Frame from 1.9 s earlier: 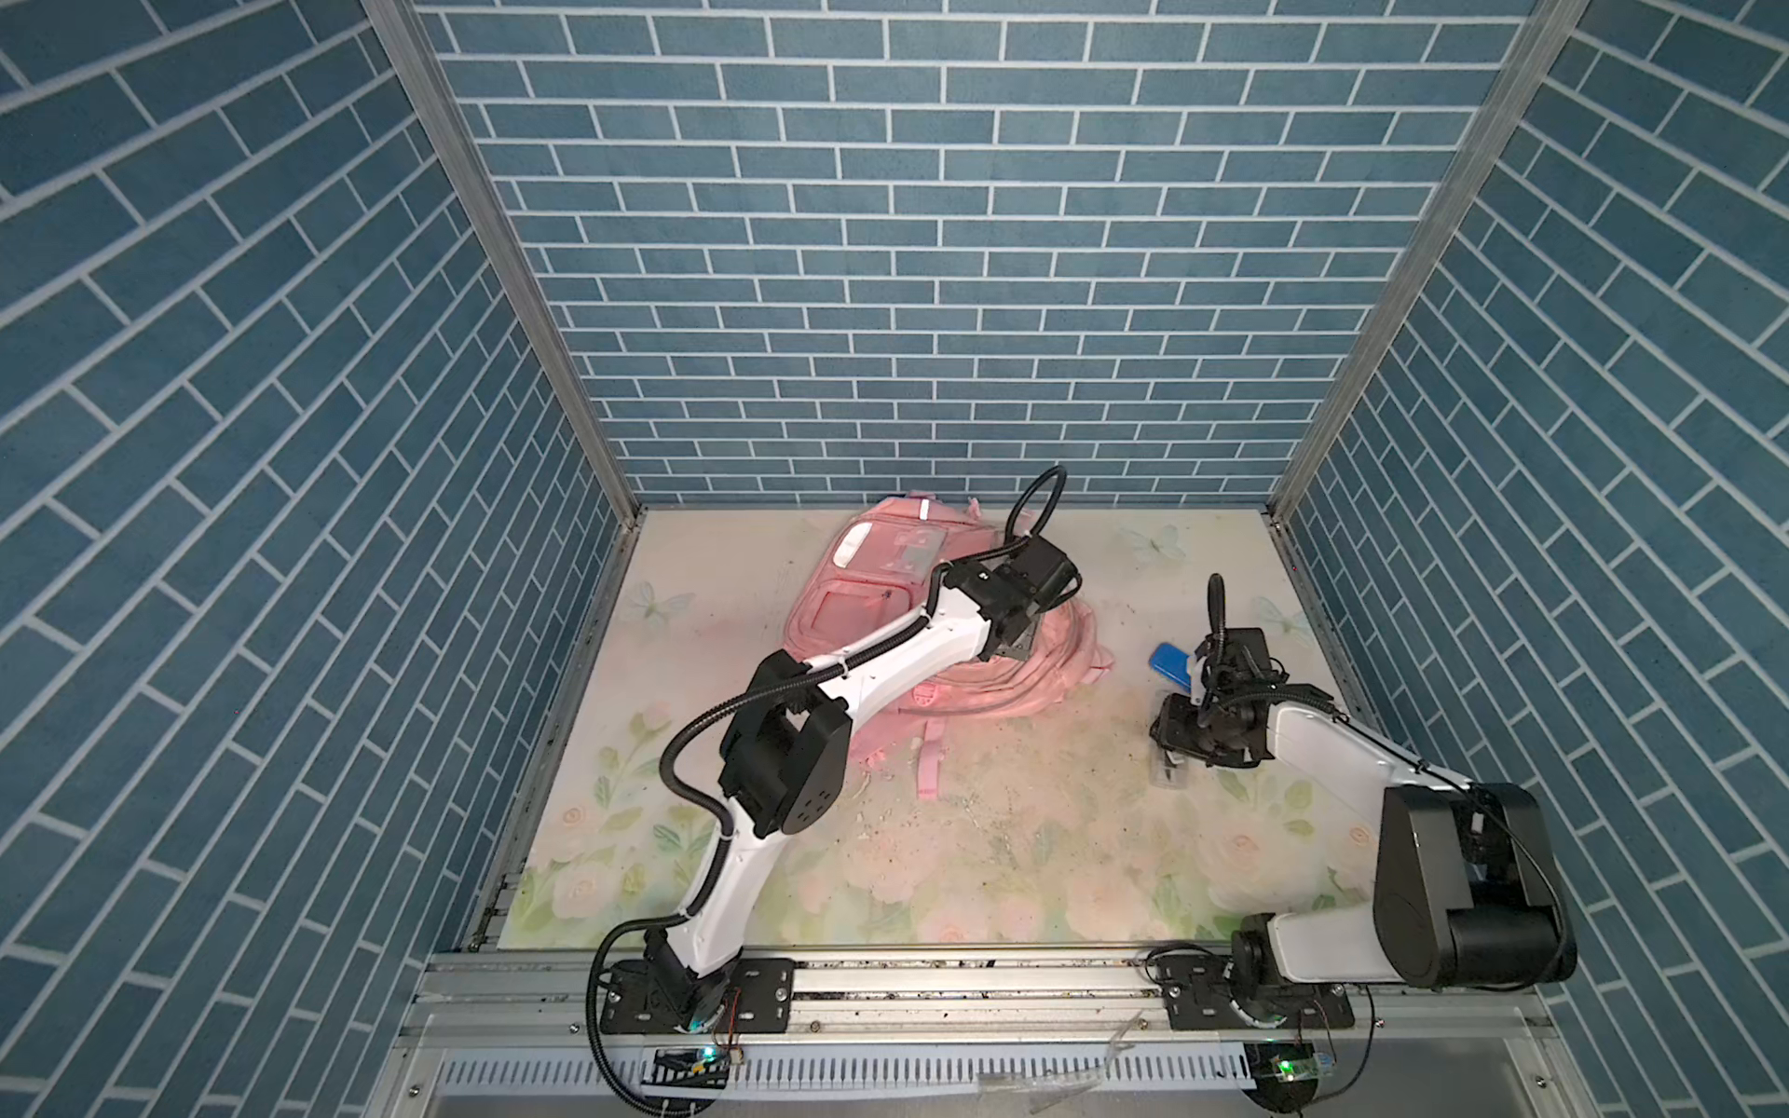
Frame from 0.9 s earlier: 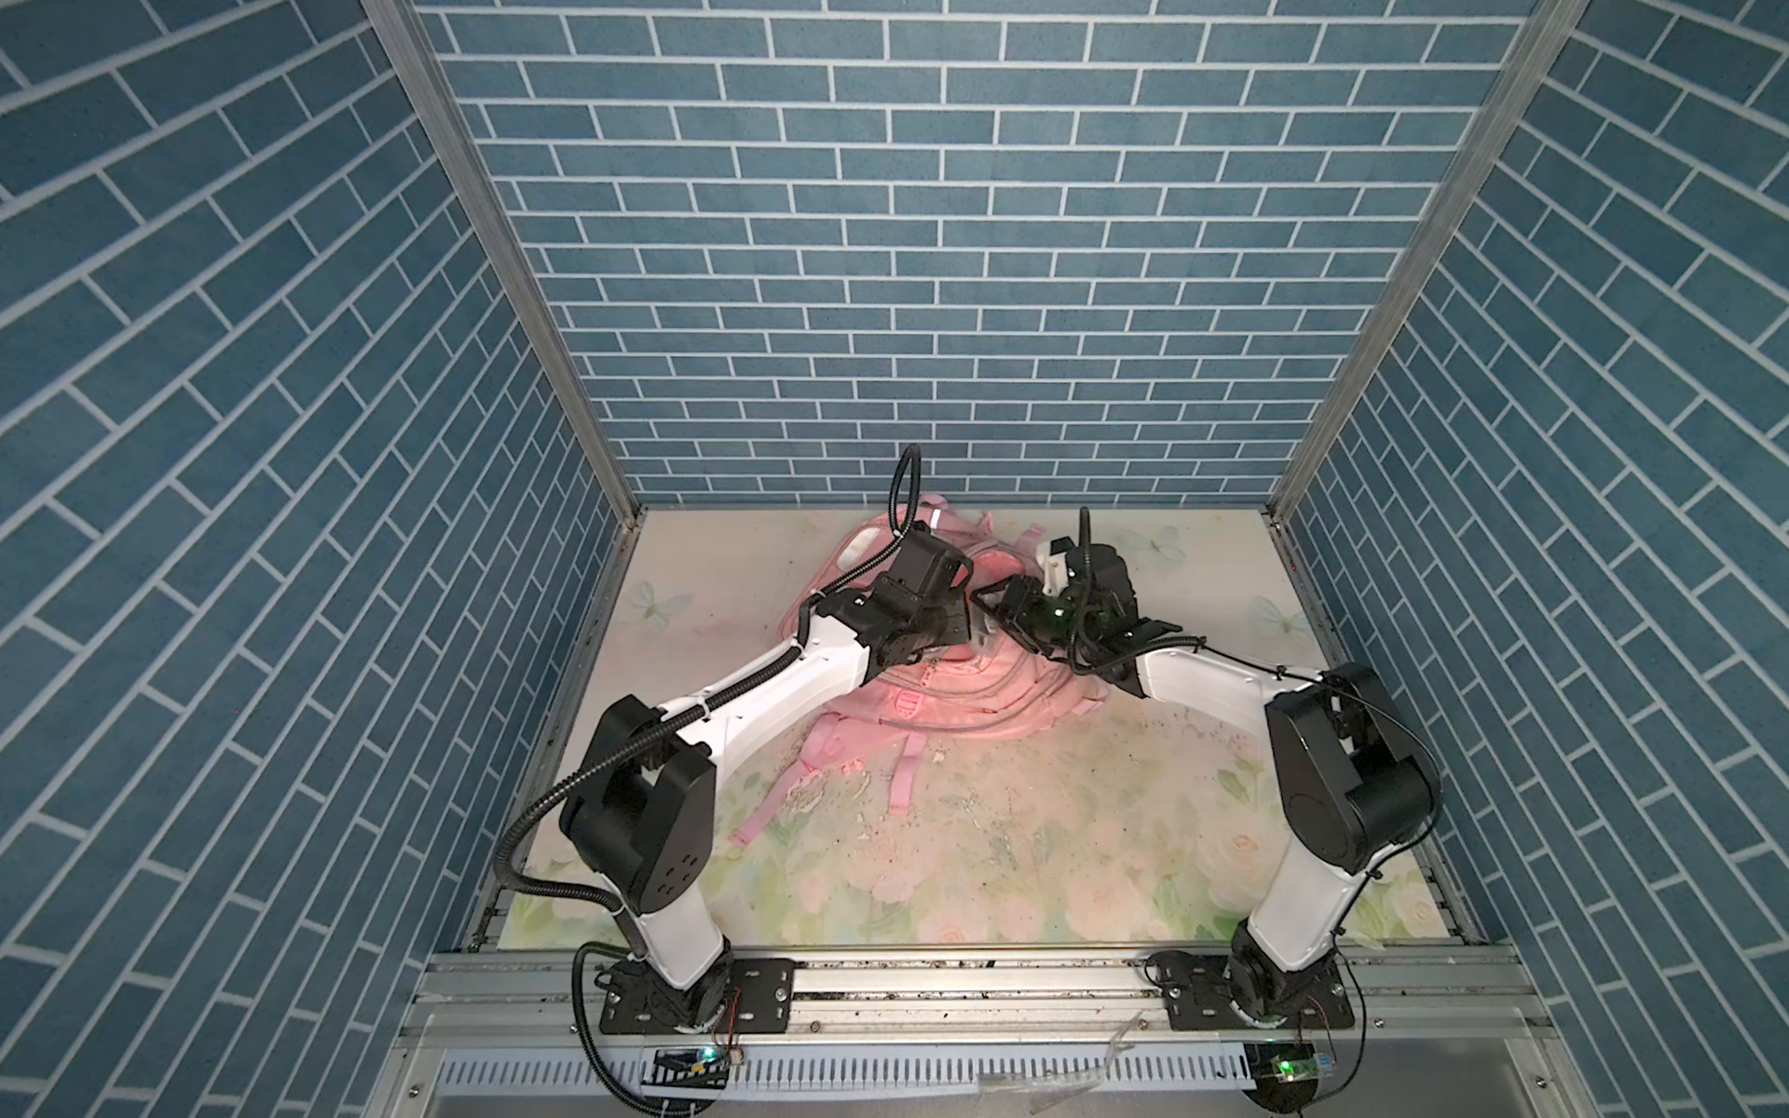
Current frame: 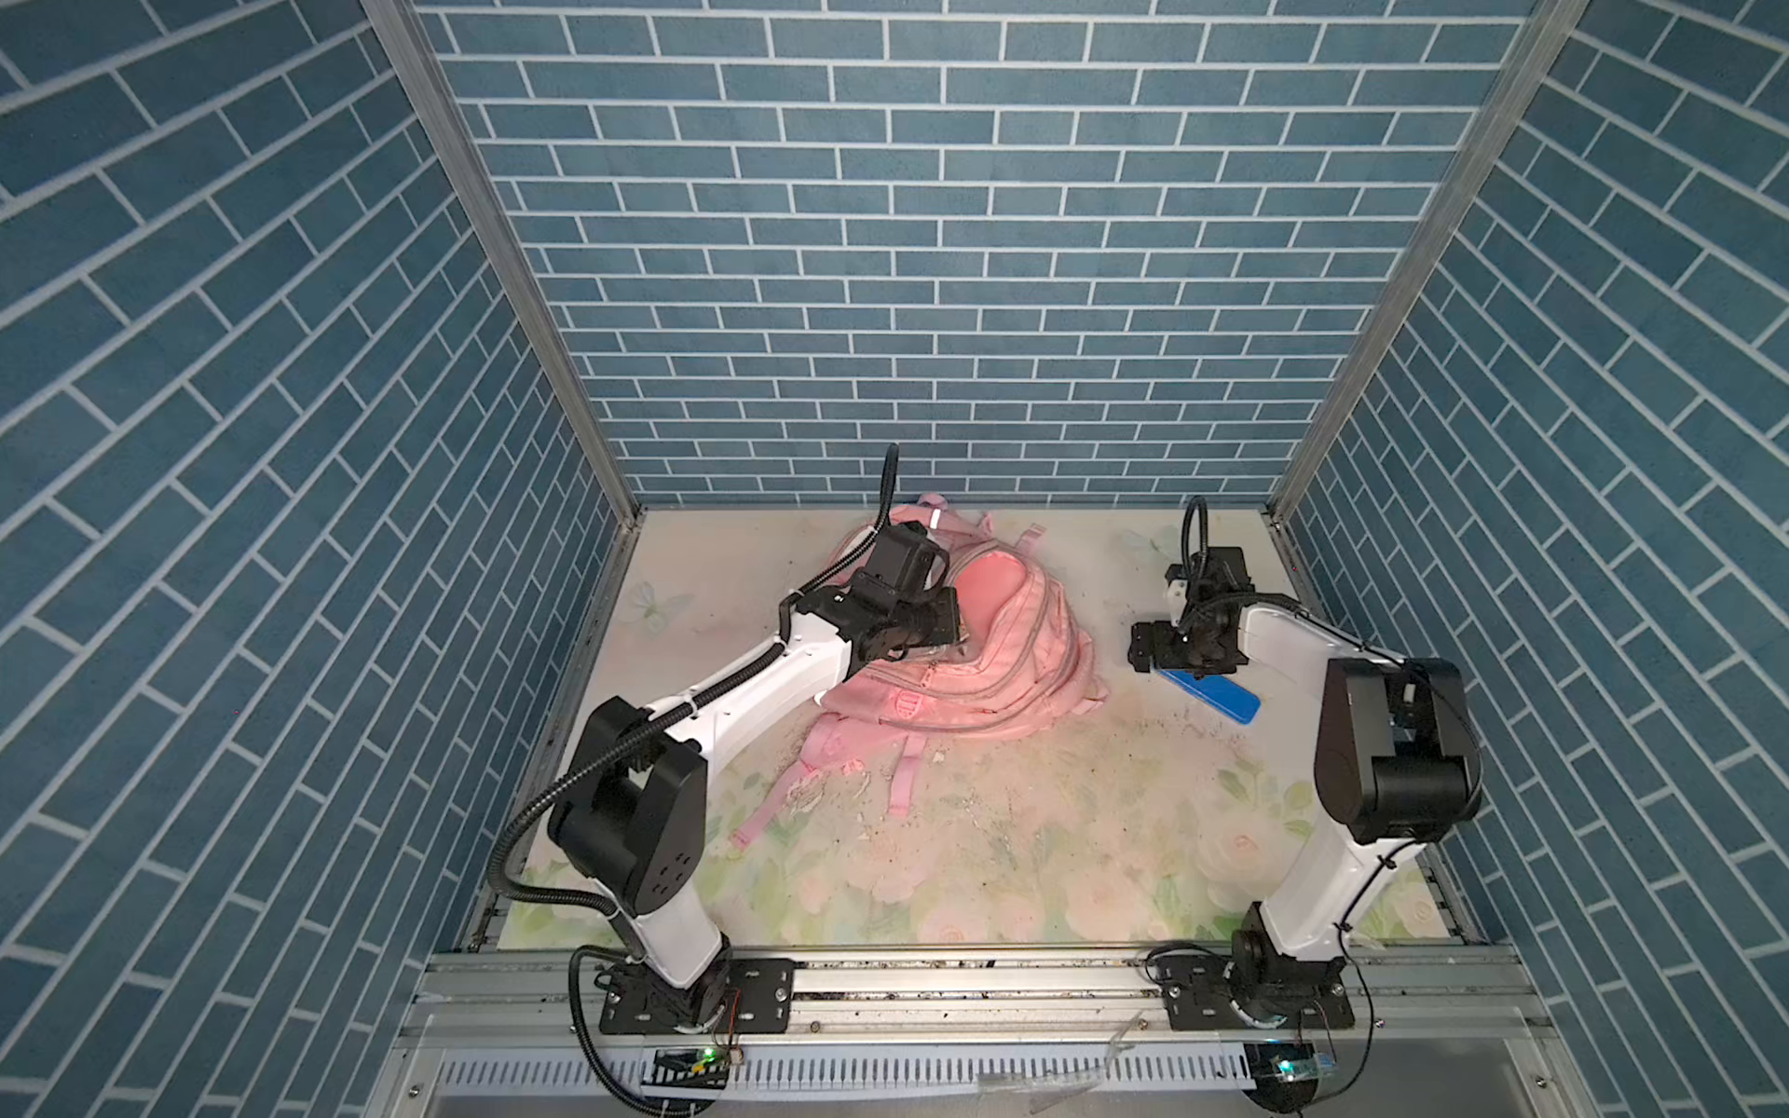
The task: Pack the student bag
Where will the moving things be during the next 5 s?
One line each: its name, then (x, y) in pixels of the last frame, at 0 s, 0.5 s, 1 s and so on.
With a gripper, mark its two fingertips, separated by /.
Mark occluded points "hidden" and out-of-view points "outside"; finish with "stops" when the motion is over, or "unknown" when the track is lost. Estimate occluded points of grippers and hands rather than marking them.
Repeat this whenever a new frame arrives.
blue pencil case: (1205, 685) (1205, 685) (1205, 685) (1192, 691) (1182, 695) (1111, 667) (1018, 628) (978, 602) (978, 618) stops
robot's right gripper: (1129, 657)/(1188, 658) (1148, 674)/(1207, 666) (1171, 674)/(1233, 669) (1161, 695)/(1213, 695) (1164, 701)/(1200, 704) (1090, 620)/(1113, 632) (981, 598)/(990, 619) (969, 587)/(978, 611) (956, 582)/(984, 614) (974, 595)/(1003, 608) (959, 597)/(969, 600)

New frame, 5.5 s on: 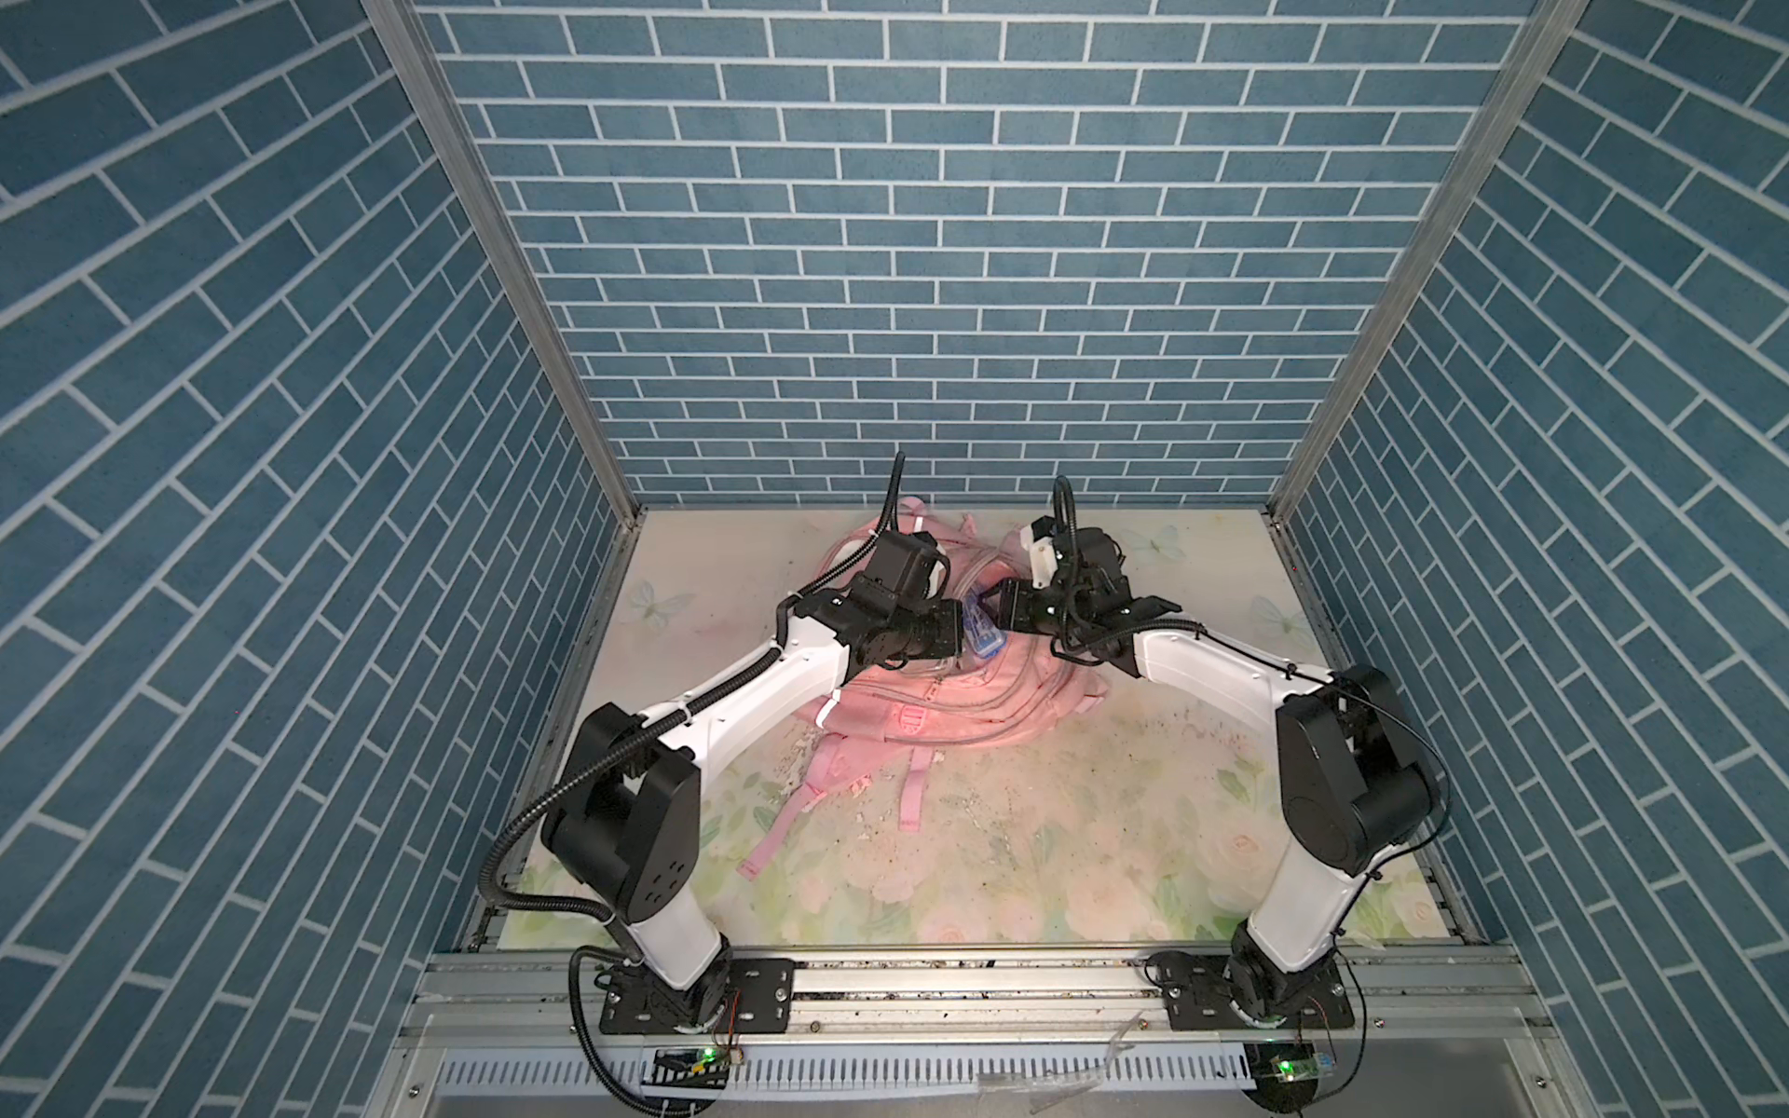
blue pencil case: (978, 623) (971, 630) (967, 639) (970, 640) (976, 626) (964, 651) (962, 657) hidden hidden hidden hidden
robot's left gripper: (959, 634)/(962, 634) (960, 635)/(963, 635) (960, 639)/(963, 638) (957, 638)/(960, 638) (959, 644)/(962, 644) (964, 635)/(967, 634) (965, 635)/(968, 634) (915, 625)/(949, 653) (917, 677)/(928, 714) (937, 695)/(940, 716) (958, 686)/(959, 688)
robot's right gripper: (980, 600)/(1005, 603) (972, 615)/(980, 617) (963, 619)/(969, 621) (953, 625)/(962, 628) (963, 616)/(968, 621) (941, 615)/(957, 638) (968, 610)/(1004, 636) (1025, 641)/(1070, 663) (1021, 683)/(1051, 696) (1024, 692)/(1026, 693) (1040, 618)/(1058, 624)

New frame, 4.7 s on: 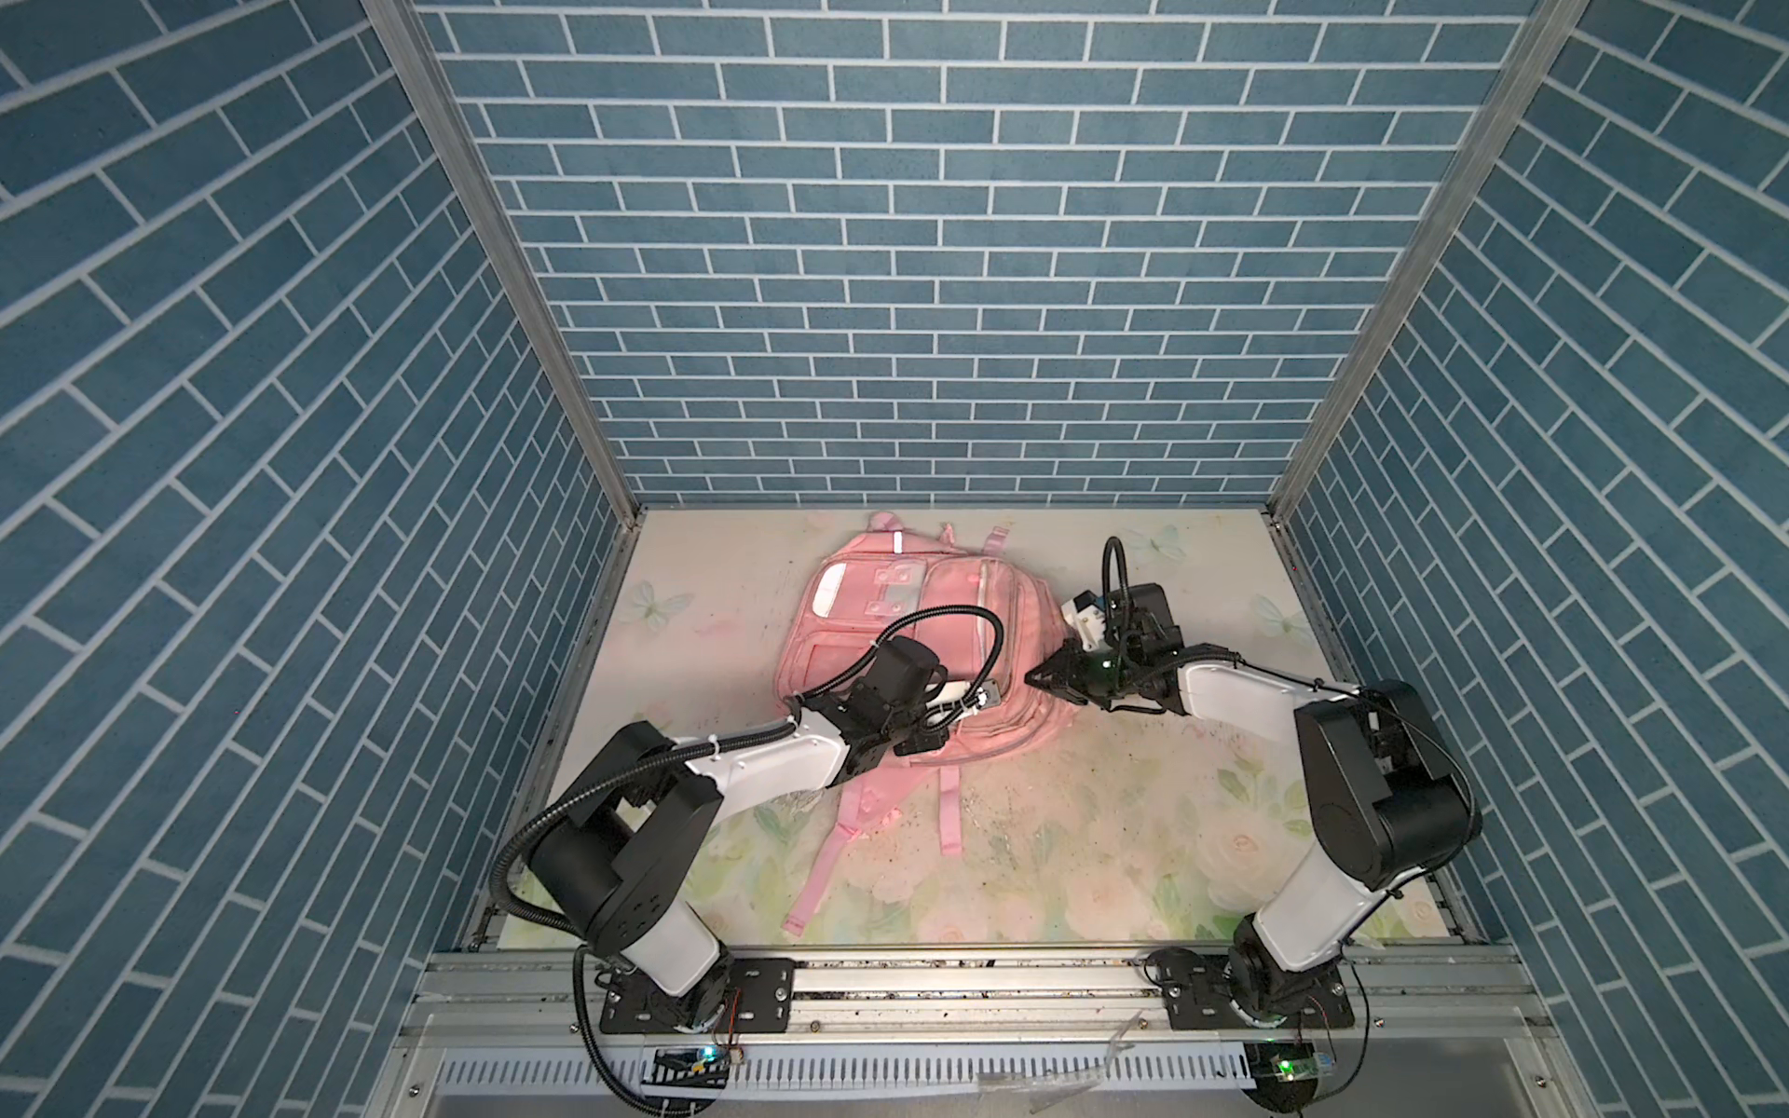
robot's left gripper: (943, 700)/(943, 702) (968, 687)/(969, 689) (974, 687)/(976, 689) (975, 686)/(976, 688) (973, 686)/(974, 688) (945, 700)/(946, 702) (902, 673)/(905, 679) (874, 708)/(904, 702) (915, 729)/(931, 701) (938, 698)/(944, 688) (896, 693)/(898, 690)
robot's right gripper: (1028, 678)/(1030, 679) (1067, 617)/(1085, 619) (1001, 719)/(1019, 704) (993, 705)/(1009, 693) (1001, 691)/(1004, 689) (1031, 670)/(1034, 668) (1002, 683)/(1004, 680) (976, 703)/(978, 701) (971, 708)/(973, 706) (974, 710)/(976, 708) (1027, 658)/(1030, 657)

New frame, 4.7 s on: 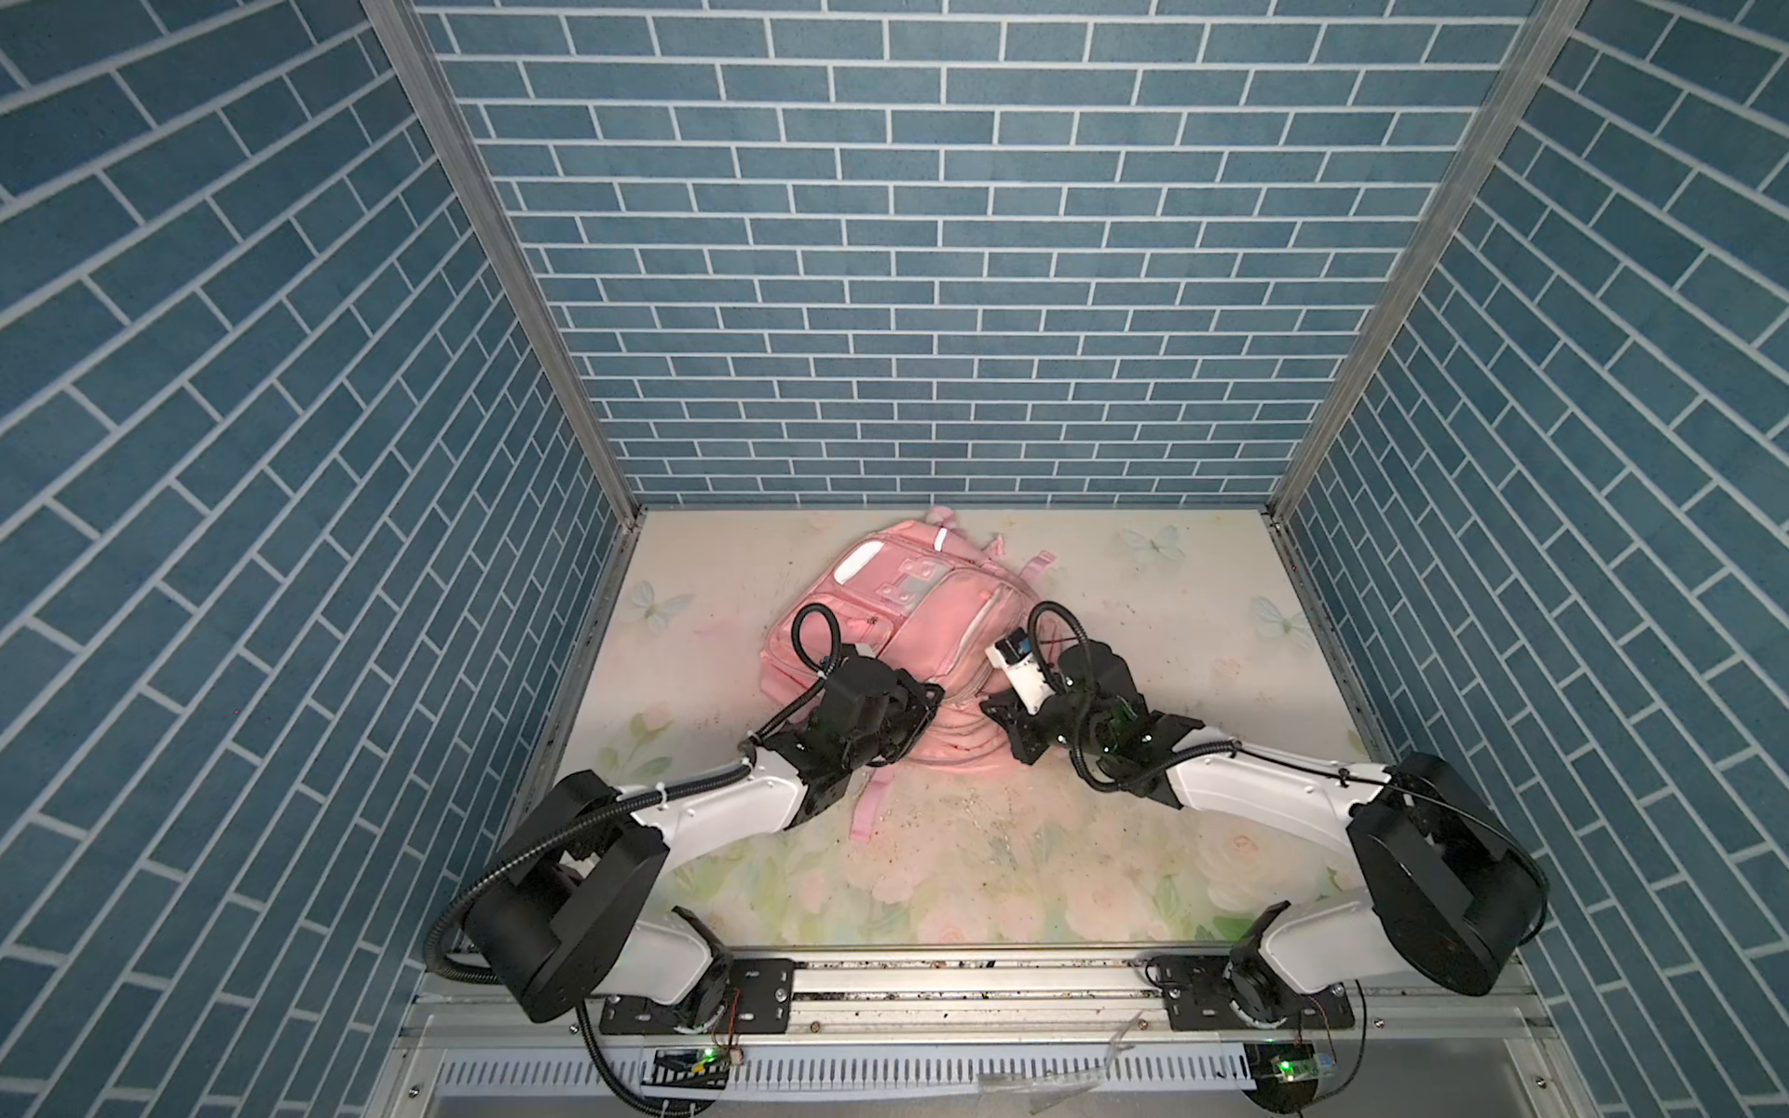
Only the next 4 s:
pink backpack: (906, 643) (920, 658) (931, 671) (929, 672) (928, 674) (925, 682) stops
robot's left gripper: (936, 694)/(938, 691) (874, 685)/(877, 683) (916, 672)/(950, 705) (965, 670)/(985, 705) (973, 681)/(974, 683) (968, 695)/(969, 698) (962, 702)/(964, 705) (841, 595)/(901, 619) (660, 685)/(722, 669)
robot's right gripper: (985, 704)/(988, 702) (1021, 663)/(1023, 661) (1017, 676)/(1019, 675) (1017, 681)/(1020, 679) (1030, 675)/(1032, 674) (1035, 665)/(1037, 663) (1023, 664)/(1026, 661) (1089, 605)/(1143, 589) (1188, 679)/(1256, 688)

